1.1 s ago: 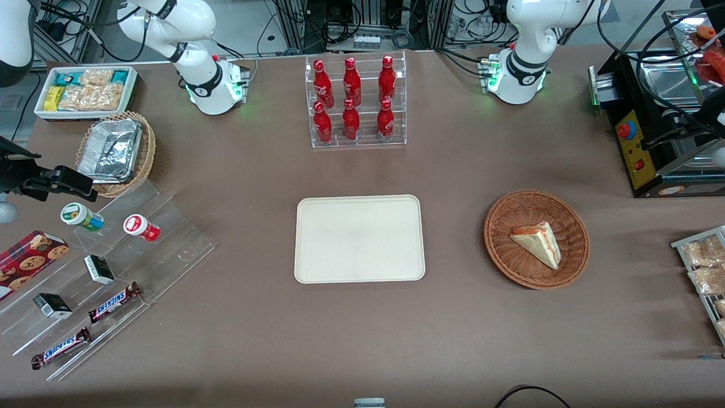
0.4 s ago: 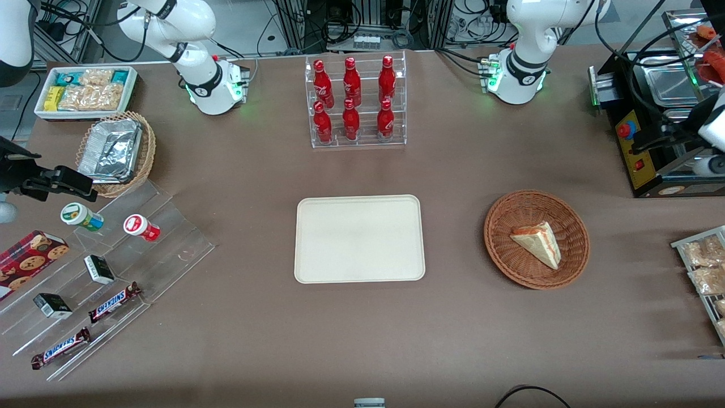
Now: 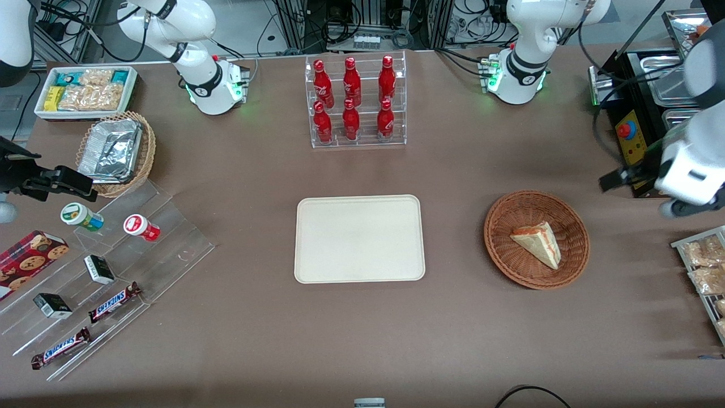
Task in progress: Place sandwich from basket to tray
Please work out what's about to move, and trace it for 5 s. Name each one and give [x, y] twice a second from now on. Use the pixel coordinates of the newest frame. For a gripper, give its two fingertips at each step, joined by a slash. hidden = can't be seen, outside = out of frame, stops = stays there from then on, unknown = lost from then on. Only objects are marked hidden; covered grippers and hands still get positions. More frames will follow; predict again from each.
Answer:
triangular sandwich: [539, 243] [539, 243] [539, 243] [539, 243] [539, 243] [540, 241] [543, 239] [504, 223] [451, 221] [399, 224] [370, 225]
gripper: [605, 185]/[647, 174] [568, 228]/[595, 204] [547, 235]/[569, 212] [539, 237]/[559, 215] [533, 242]/[552, 221] [537, 239]/[545, 230] [544, 235]/[547, 231] [508, 209]/[513, 206] [448, 200]/[454, 197] [391, 198]/[397, 196] [365, 202]/[369, 201]

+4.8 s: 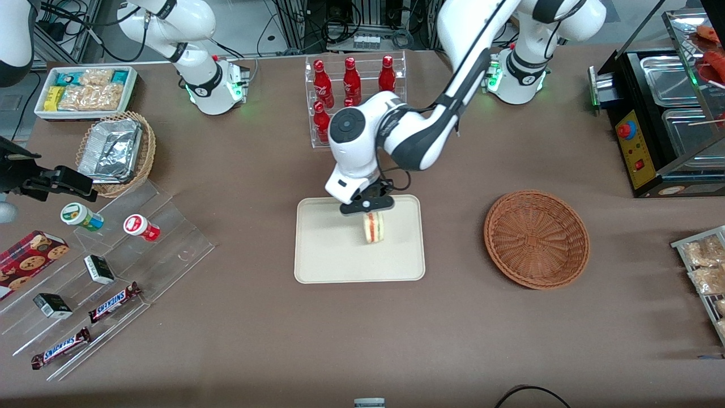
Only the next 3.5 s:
triangular sandwich: [373, 224] [364, 227] [358, 230] stops
gripper: [369, 203]/[375, 202] [361, 209]/[366, 209] [356, 217]/[360, 217] [346, 218]/[366, 217] [351, 206]/[384, 200] [427, 179]/[467, 163] [516, 161]/[560, 146] [594, 151]/[642, 141]

